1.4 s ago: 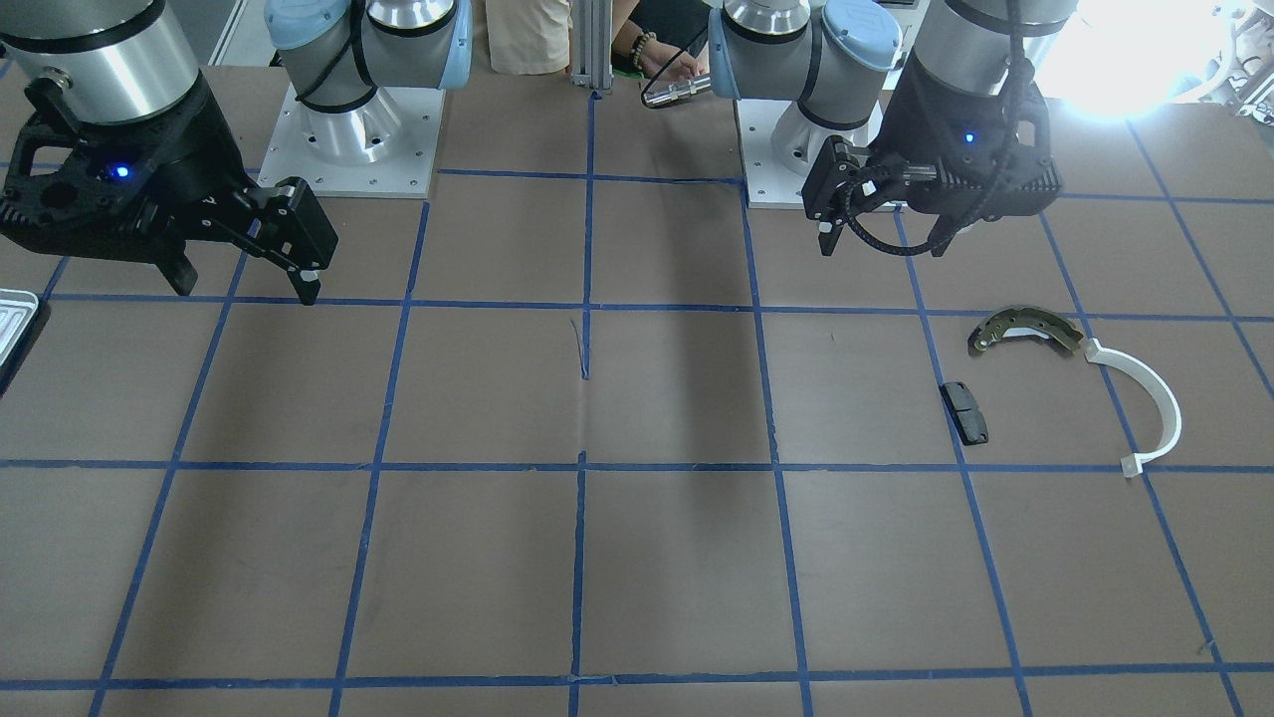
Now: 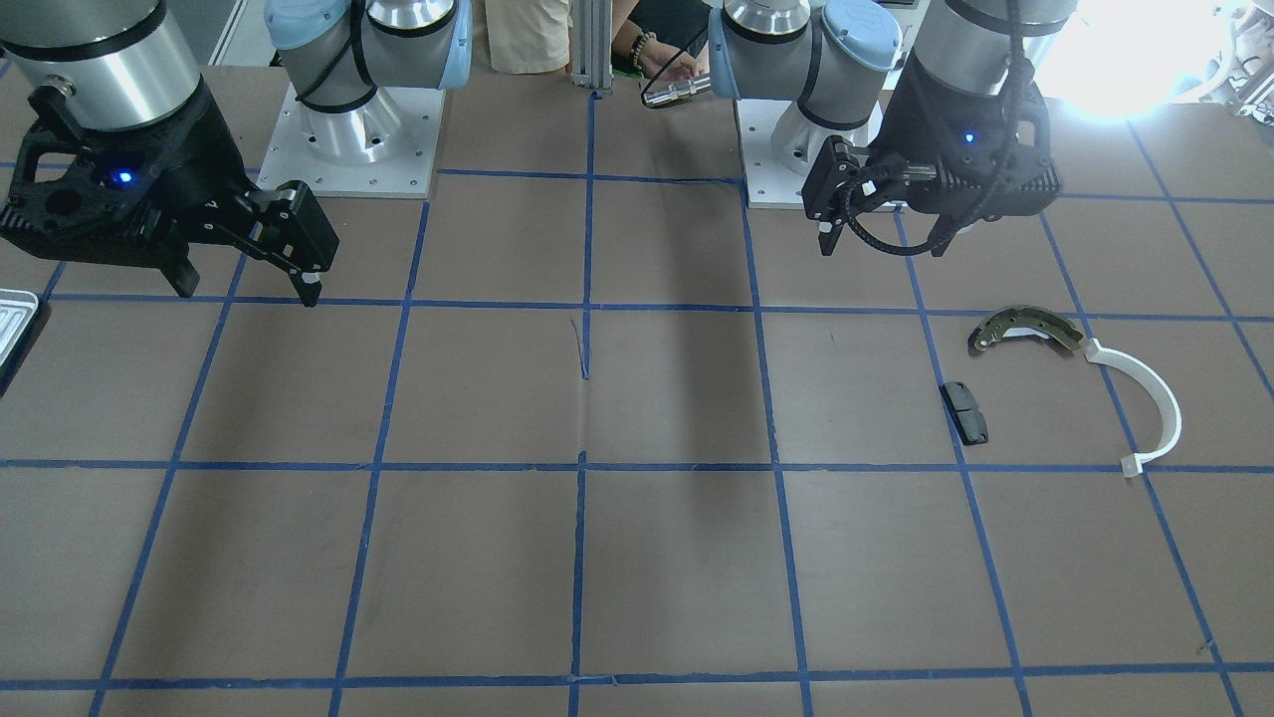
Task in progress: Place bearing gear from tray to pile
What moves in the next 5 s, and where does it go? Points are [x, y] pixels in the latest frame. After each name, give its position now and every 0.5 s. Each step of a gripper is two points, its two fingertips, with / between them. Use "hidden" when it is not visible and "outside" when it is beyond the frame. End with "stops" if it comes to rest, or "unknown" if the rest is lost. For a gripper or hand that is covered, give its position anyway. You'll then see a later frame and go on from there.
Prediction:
robot's right gripper: [310, 298]/[198, 289] [288, 313]/[176, 303] [50, 368]/outside outside outside outside outside outside outside outside [115, 334]/[103, 334]

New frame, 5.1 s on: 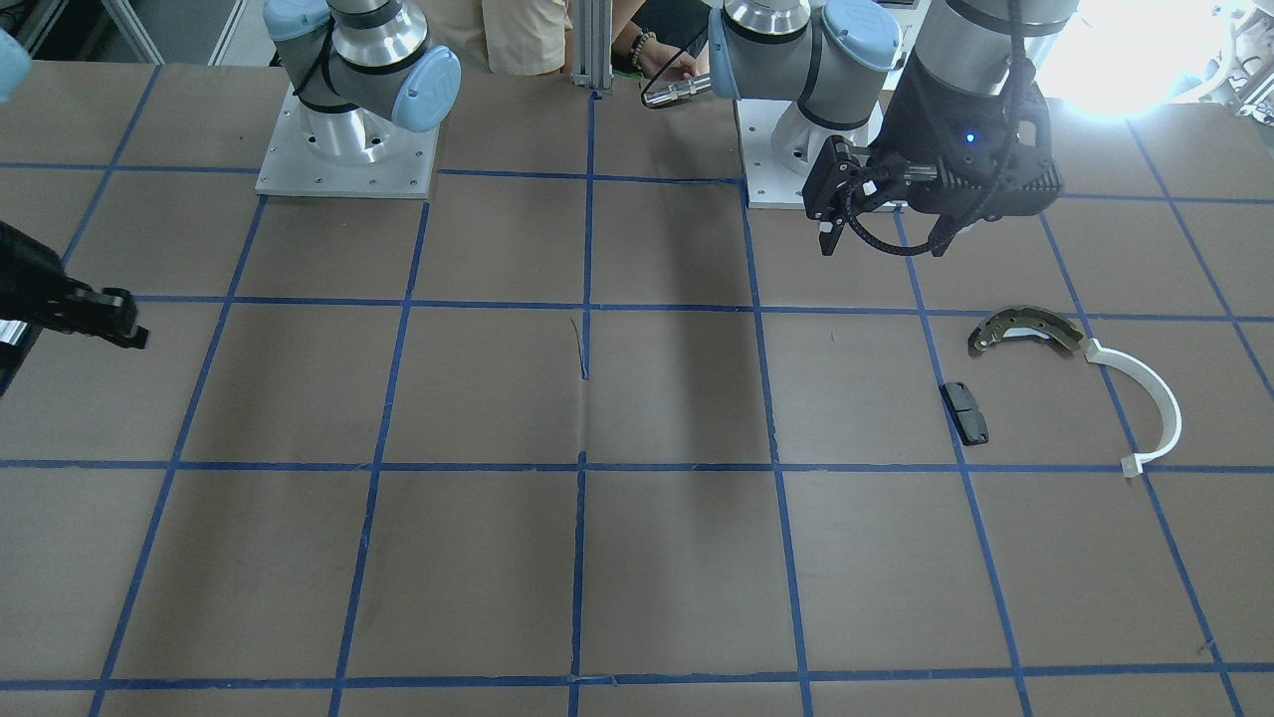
robot's left gripper: [927, 251]/[827, 250] [927, 251]/[827, 250] [926, 251]/[827, 250] [922, 251]/[824, 250] [905, 284]/[808, 283] [782, 352]/[690, 352] [618, 413]/[536, 412] [557, 438]/[484, 434] [567, 454]/[496, 454] [581, 442]/[514, 447] [556, 450]/[536, 451]
robot's right gripper: [141, 339]/[130, 339] [388, 384]/[378, 381] [537, 422]/[528, 418] [569, 438]/[540, 424] [464, 457]/[396, 438] [187, 408]/[106, 406] outside outside outside outside outside

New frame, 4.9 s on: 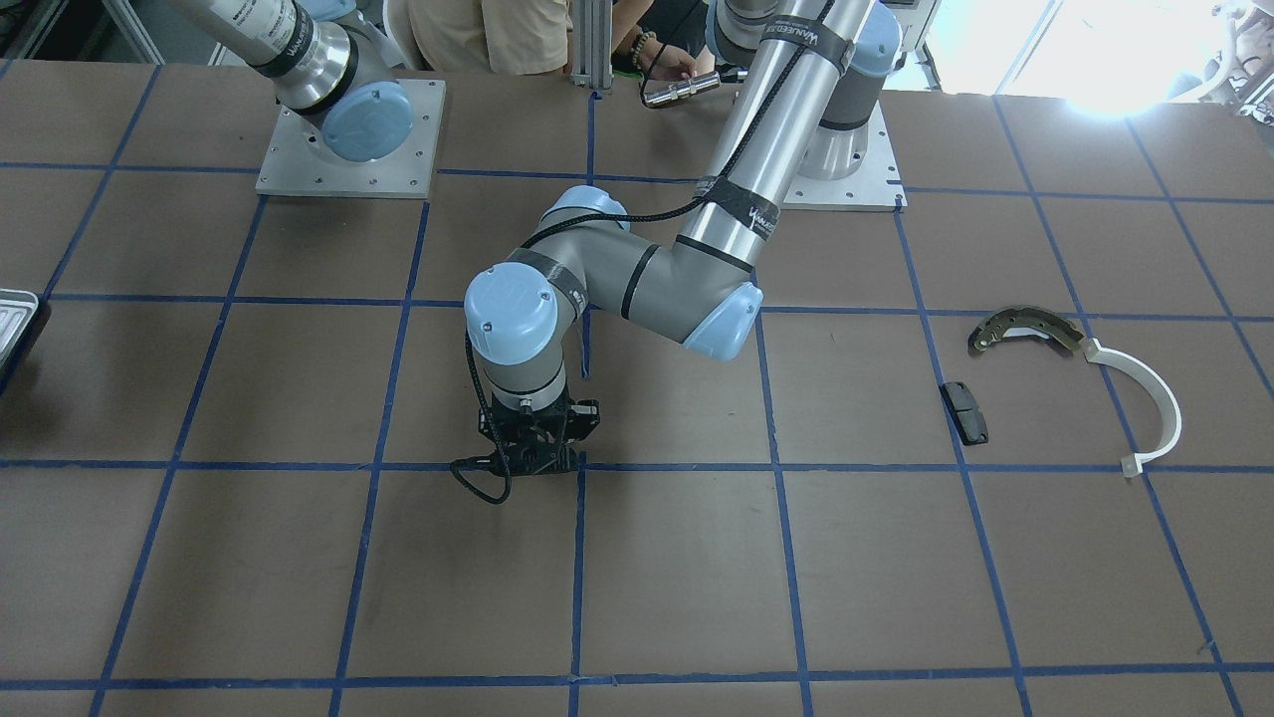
robot's left gripper: [562, 448]/[532, 451] [559, 453]/[540, 454] [694, 468]/[674, 467] [916, 450]/[895, 446] [1036, 427]/[1017, 424] [1047, 437]/[1030, 435] [1090, 452]/[1040, 445] [1013, 491]/[948, 481] [766, 473]/[693, 472] [631, 447]/[558, 447] [614, 458]/[542, 460]
robot's right gripper: outside outside [11, 330]/outside [230, 353]/[219, 351] [458, 396]/[449, 392] [572, 431]/[563, 425] [589, 446]/[548, 422] [476, 462]/[404, 441] [267, 392]/[172, 371] [250, 337]/[146, 320] [331, 349]/[226, 341]

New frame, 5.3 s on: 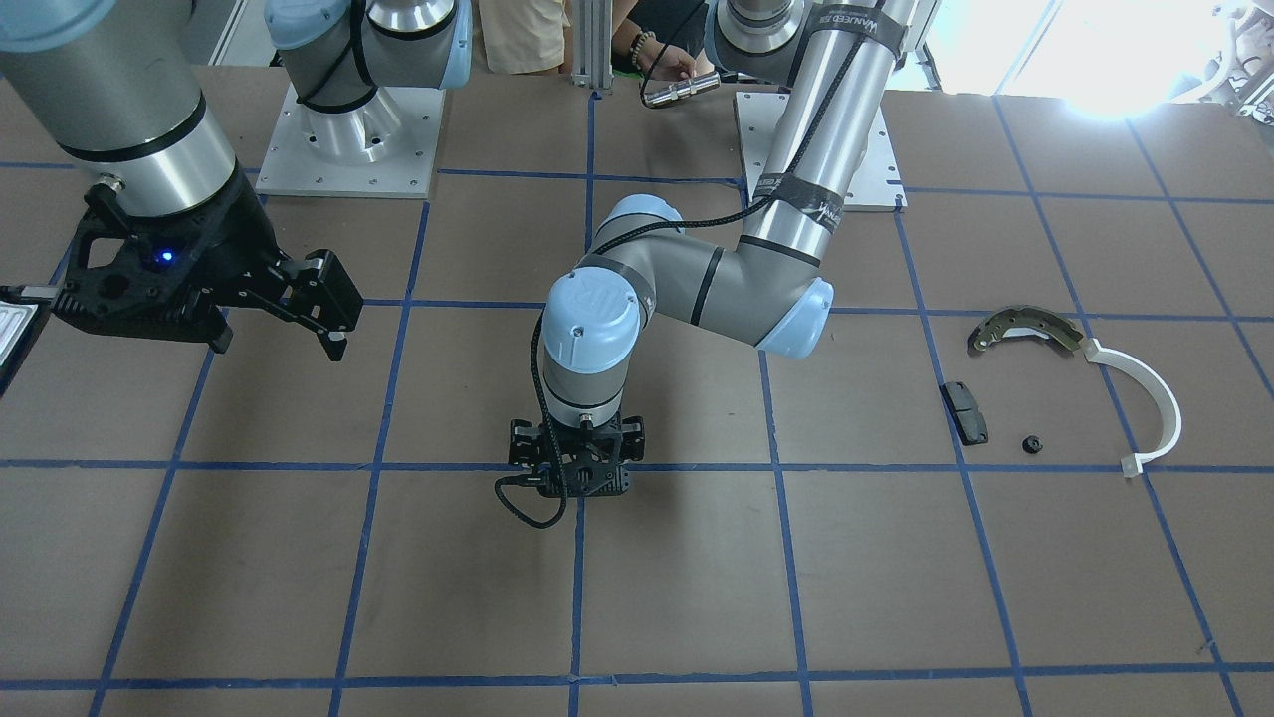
robot's left gripper: [609, 470]/[537, 473] [598, 472]/[549, 474] [588, 474]/[563, 476] [586, 475]/[569, 476] [649, 477]/[631, 478] [840, 452]/[820, 451] [993, 436]/[975, 433] [1041, 444]/[1023, 440] [1066, 445]/[1049, 442] [1070, 449]/[1053, 445] [1096, 452]/[1042, 442]

